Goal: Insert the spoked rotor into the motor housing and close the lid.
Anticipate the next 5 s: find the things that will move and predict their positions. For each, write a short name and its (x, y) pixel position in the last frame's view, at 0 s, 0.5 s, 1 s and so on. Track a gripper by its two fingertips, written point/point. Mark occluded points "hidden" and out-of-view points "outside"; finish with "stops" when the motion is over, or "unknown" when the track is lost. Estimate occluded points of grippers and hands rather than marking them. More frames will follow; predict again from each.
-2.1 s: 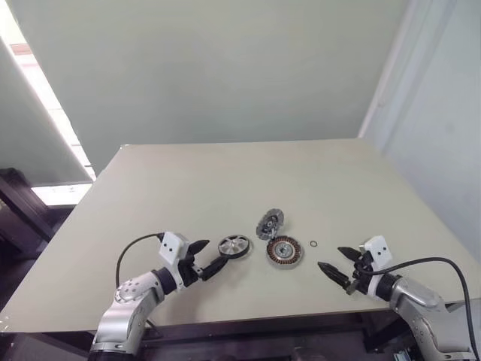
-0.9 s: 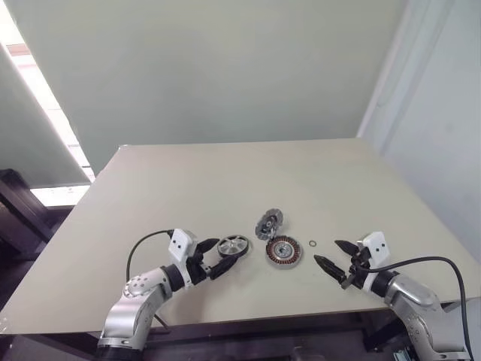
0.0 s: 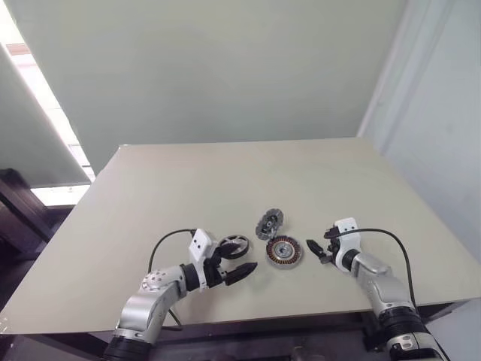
small black ring washer: (313, 244) (313, 244) (305, 241) (297, 237) (288, 238) (281, 249) stops
right gripper: (307, 240)/(325, 236) (304, 244)/(318, 239) (299, 241)/(310, 237) (293, 238)/(299, 234) (286, 238)/(289, 235) (279, 249)/(284, 247) stops

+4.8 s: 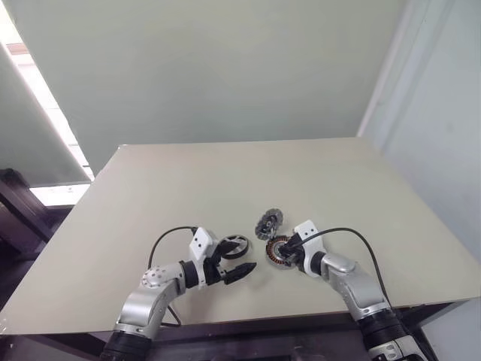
right gripper: (279, 250)/(283, 248) (279, 250)/(283, 248) (274, 250)/(288, 242) (278, 247)/(288, 242) (282, 249)/(286, 246) (280, 250)/(283, 247) (280, 249)/(283, 247) (289, 235)/(292, 232) (288, 259)/(298, 248) (286, 276)/(299, 259) (285, 278)/(296, 260)

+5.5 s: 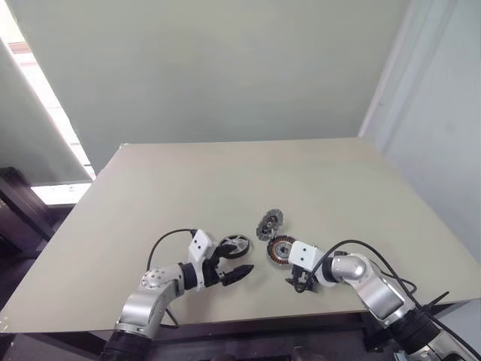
small black ring washer: (282, 250) hidden hidden hidden hidden (272, 268) stops
spoked rotor: (234, 247) (234, 247) (234, 247) (234, 247) (234, 247) (234, 247) (234, 246) (235, 245) (234, 240) (227, 241) (224, 242)
motor housing with copper coils: (284, 252) (281, 255) (274, 262) (270, 269) stops
round metal lid: (270, 224) (269, 227) (269, 231) (268, 236) stops
left gripper: (237, 247)/(254, 265) (236, 247)/(253, 265) (235, 247)/(252, 265) (231, 248)/(249, 266) (223, 253)/(242, 268) (237, 257)/(242, 259) (241, 239)/(241, 247) (236, 240)/(234, 249) (221, 231)/(220, 240) (221, 233)/(218, 243) (221, 241)/(220, 257)
right gripper: (285, 280)/(293, 260) (279, 277)/(287, 259) (271, 279)/(279, 262) (265, 283)/(273, 265) (262, 296)/(272, 273) (267, 280)/(281, 257) (271, 281)/(285, 254) (275, 277)/(288, 248) (281, 280)/(290, 258) (286, 273)/(290, 265) (289, 269)/(292, 262)

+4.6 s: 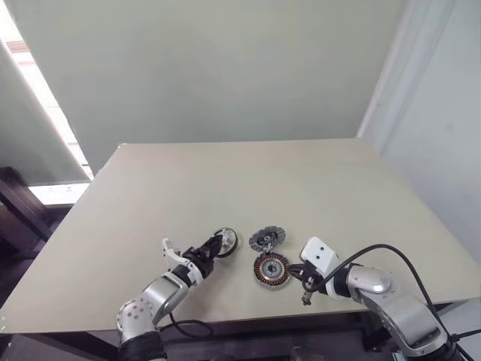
spoked rotor: (224, 242) (224, 242) (226, 242) (225, 238) (234, 238) (234, 238) (228, 240) (223, 241) (240, 265) (265, 265) (277, 262)
round metal lid: (268, 238) (268, 238) (269, 238) (268, 234) (276, 238) stops
left gripper: (222, 235)/(219, 245) (221, 243)/(220, 261) (221, 236)/(221, 259) (222, 229)/(222, 250) (231, 220)/(229, 242) (231, 223)/(229, 241) (226, 230)/(223, 243) (220, 238)/(217, 244) (237, 261)/(234, 267) (261, 259)/(258, 265) (274, 255)/(271, 261)
right gripper: (287, 269)/(289, 266) (289, 269)/(292, 260) (290, 266)/(292, 258) (290, 265)/(292, 258) (288, 265)/(291, 258) (289, 265)/(292, 257) (292, 264)/(295, 257) (295, 263)/(297, 256) (297, 266)/(299, 262) (303, 273)/(306, 271) (308, 274)/(310, 272)

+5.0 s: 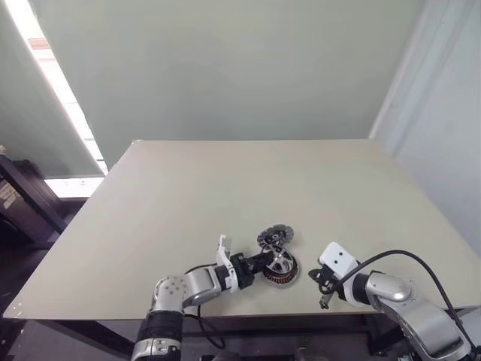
spoked rotor: (277, 262) (281, 264) (282, 264) (279, 266) (277, 268) (277, 268) (277, 268) (277, 268) (277, 268) (275, 267) (268, 269)
motor housing with copper coils: (280, 269) (280, 269) (281, 269) (279, 270) (278, 270) (277, 270) (277, 270) (277, 270) (277, 270) (275, 270) (268, 272)
round metal lid: (276, 236) (276, 236) (277, 235) (276, 237) (277, 238) (277, 238) (277, 238) (277, 238) (277, 238) (280, 241) (280, 245)
left gripper: (274, 255)/(271, 261) (278, 256)/(274, 264) (280, 256)/(276, 264) (275, 244)/(262, 259) (259, 243)/(248, 255) (248, 252)/(241, 256) (237, 259)/(232, 262) (230, 265)/(225, 266) stops
right gripper: (308, 274)/(310, 272) (308, 274)/(310, 272) (308, 274)/(310, 272) (307, 273)/(309, 271) (302, 270)/(304, 267) (294, 272)/(298, 263) (287, 288)/(294, 261) (283, 302)/(288, 262) (286, 301)/(292, 268) (281, 294)/(287, 268) (262, 285)/(267, 270)

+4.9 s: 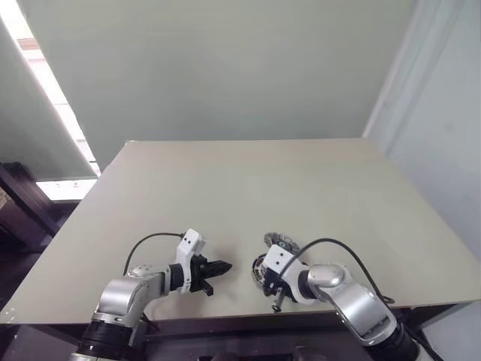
spoked rotor: (270, 269) (262, 269) stops
motor housing with copper coils: (270, 272) (262, 272) stops
round metal lid: (282, 244) (274, 247) (273, 247) (273, 247) (275, 248) (279, 250) (283, 251) (279, 252) (273, 253) (264, 256) (263, 257)
right gripper: (265, 286)/(270, 272) (253, 281)/(256, 264) (258, 290)/(262, 265) (267, 303)/(273, 267) (265, 301)/(272, 267) (259, 292)/(266, 266) (253, 283)/(260, 266) (247, 282)/(257, 263) (240, 281)/(254, 258) (236, 261)/(253, 234) (254, 263)/(268, 240)

